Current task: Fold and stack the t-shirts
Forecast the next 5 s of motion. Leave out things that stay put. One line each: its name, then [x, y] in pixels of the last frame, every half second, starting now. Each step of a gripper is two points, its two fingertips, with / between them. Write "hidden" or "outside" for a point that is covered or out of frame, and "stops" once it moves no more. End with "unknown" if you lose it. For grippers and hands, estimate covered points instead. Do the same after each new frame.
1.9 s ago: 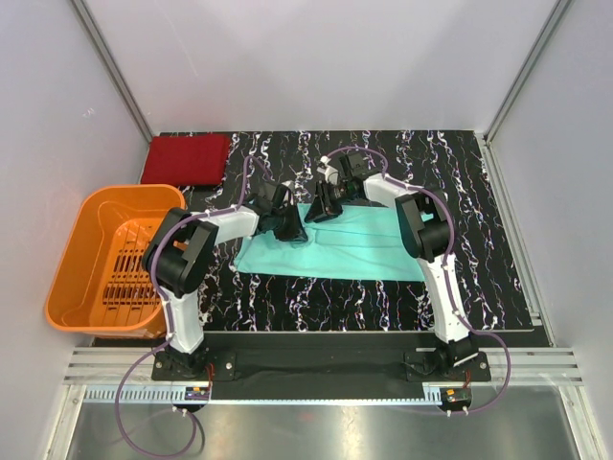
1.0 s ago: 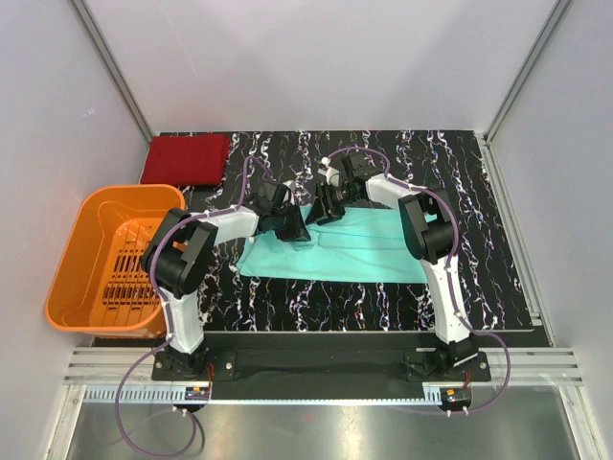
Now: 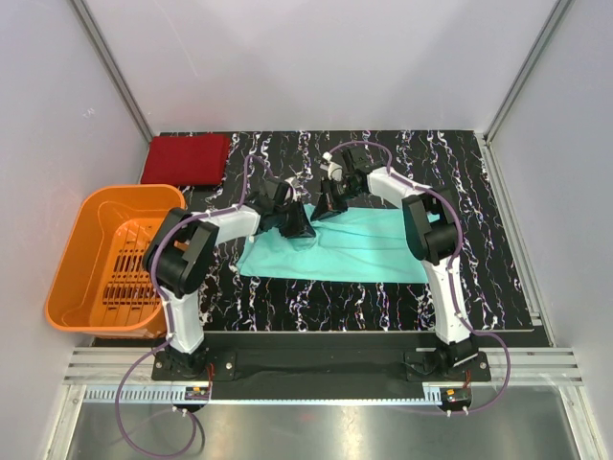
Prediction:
robot's left gripper: [312, 235]/[315, 234] [313, 236]/[315, 235] [311, 239]/[314, 238] [294, 211]/[302, 209] [293, 241]/[298, 239] [297, 253]/[302, 252] [253, 252]/[263, 249] [252, 255]/[259, 253] [258, 256]/[259, 255] stops
robot's right gripper: [312, 219]/[313, 219] [312, 228]/[312, 228] [311, 233]/[313, 234] [308, 231]/[316, 236] [382, 199]/[399, 209] [430, 252]/[446, 264] [431, 244]/[447, 256] [428, 245]/[444, 258] [431, 247]/[442, 256] [441, 253]/[442, 253] [441, 252]/[445, 255]

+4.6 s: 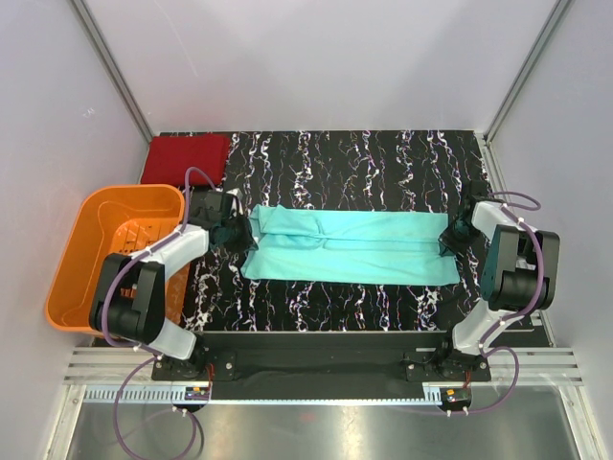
robot's left gripper: [257, 247]/[257, 247] [255, 253]/[260, 252] [253, 231]/[263, 228] [264, 219]/[275, 215] [264, 226]/[275, 222] [262, 223]/[273, 220] [256, 205]/[261, 203] [258, 209]/[258, 209] [259, 210]/[260, 209] [250, 214]/[253, 213] [252, 209]/[254, 207]
robot's right gripper: [442, 254]/[443, 254] [440, 250]/[447, 256] [425, 229]/[446, 244] [409, 217]/[424, 227] [429, 230]/[444, 245] [415, 222]/[434, 238] [318, 199]/[333, 206] [310, 205]/[320, 211] [299, 209]/[308, 216] [299, 213]/[307, 219] [301, 224]/[303, 225]

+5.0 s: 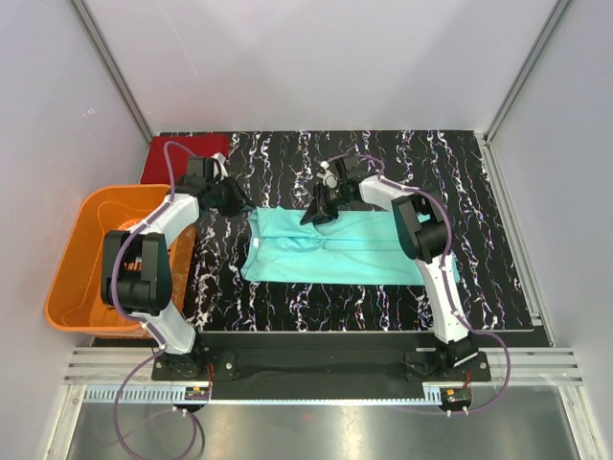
turquoise t-shirt: [349, 247] [349, 247] [349, 248] [349, 249] [349, 250] [350, 254] [352, 257] [354, 259] [356, 261] stops
robot's left gripper: [251, 208]/[254, 206] [253, 210]/[255, 208] [253, 213]/[258, 210] [252, 208]/[257, 205] [277, 231]/[280, 229] [291, 260]/[293, 259] [302, 264]/[304, 263] [299, 288]/[302, 287] [288, 225]/[293, 223] [279, 246]/[282, 244] [273, 234]/[278, 232]
robot's right gripper: [301, 223]/[304, 225] [299, 220]/[300, 220] [292, 241]/[299, 244] [287, 244]/[296, 245] [295, 238]/[301, 239] [313, 264]/[318, 265] [310, 255]/[318, 257] [321, 271]/[328, 272] [321, 242]/[329, 244] [345, 245]/[346, 245] [350, 239]/[356, 242]

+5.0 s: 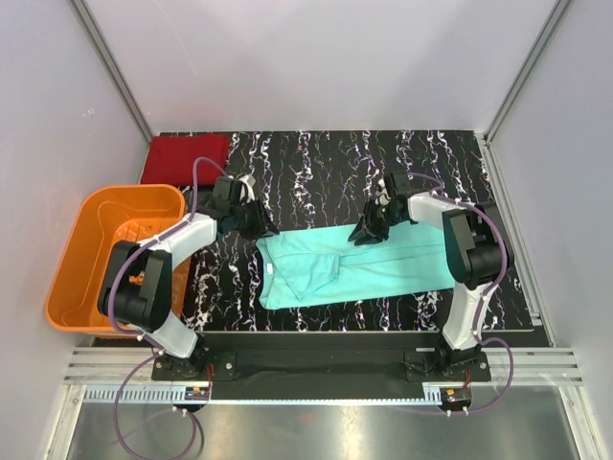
turquoise t-shirt: [360, 262] [361, 262] [354, 259] [349, 250] [344, 239] [353, 231] [358, 227] [357, 226] [345, 226] [321, 231] [321, 231]
robot's left gripper: [273, 234]/[278, 232] [274, 244]/[276, 243] [270, 213]/[279, 210] [226, 166]/[242, 164] [225, 220]/[241, 219] [231, 227]/[246, 226] [238, 245]/[251, 242] [270, 259]/[282, 258] [269, 256]/[281, 255] [270, 275]/[282, 273] [264, 290]/[276, 287]
robot's right gripper: [350, 239]/[356, 242] [371, 224]/[382, 228] [333, 237]/[359, 229] [302, 254]/[318, 232] [283, 244]/[301, 224] [319, 174]/[346, 181] [349, 198]/[380, 193] [351, 243]/[379, 234] [326, 237]/[356, 240] [319, 251]/[350, 251] [352, 305]/[369, 307]

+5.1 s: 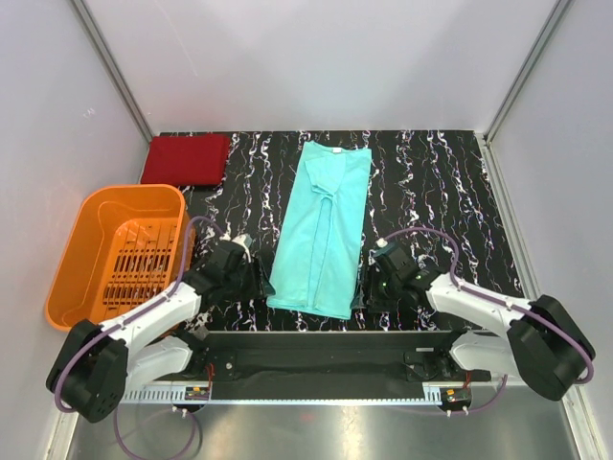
turquoise t-shirt: [321, 231] [321, 231] [321, 231] [321, 222] [321, 213] [321, 204] [321, 195] [321, 190] [320, 196] [325, 232] [328, 250]
robot's left gripper: [262, 294]/[274, 291] [262, 292]/[275, 289] [269, 294]/[272, 294] [277, 306]/[277, 306] [288, 271]/[288, 271] [291, 212]/[291, 212] [292, 204]/[292, 204] [292, 193]/[292, 193] [292, 239]/[292, 239] [296, 311]/[296, 311] [299, 323]/[299, 323]
robot's right gripper: [351, 306]/[368, 309] [341, 309]/[354, 314] [344, 315]/[349, 317] [356, 318]/[356, 318] [355, 277]/[355, 277] [354, 220]/[354, 220] [357, 205]/[357, 205] [354, 200]/[354, 200] [357, 249]/[357, 249] [370, 315]/[370, 315] [378, 326]/[378, 326]

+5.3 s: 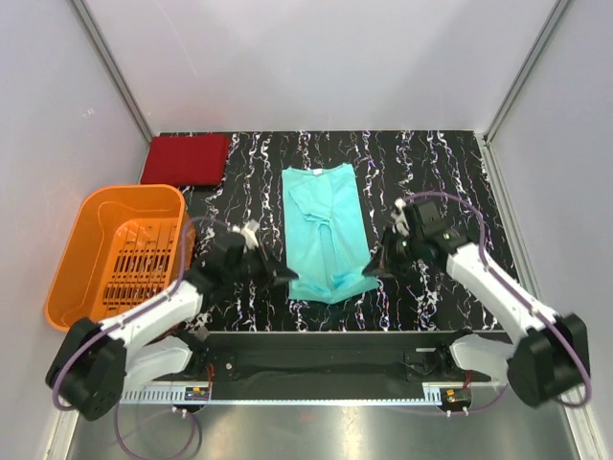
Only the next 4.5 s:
turquoise t-shirt: [327, 236] [327, 222] [327, 221] [327, 220] [327, 220] [327, 220] [327, 220] [327, 220] [327, 221] [320, 227]
robot's left gripper: [297, 275]/[298, 275] [298, 226]/[298, 226] [295, 225]/[295, 225] [287, 225]/[296, 217] [282, 232]/[292, 227] [296, 252]/[308, 251] [295, 261]/[307, 262] [300, 258]/[310, 259] [303, 269]/[304, 269] [297, 285]/[301, 283]
robot's right gripper: [365, 272]/[365, 272] [358, 213]/[358, 213] [358, 217]/[358, 217] [353, 210]/[360, 215] [365, 228]/[382, 235] [367, 252]/[382, 258] [366, 250]/[382, 256] [364, 251]/[379, 258] [365, 255]/[370, 258] [367, 266]/[367, 266]

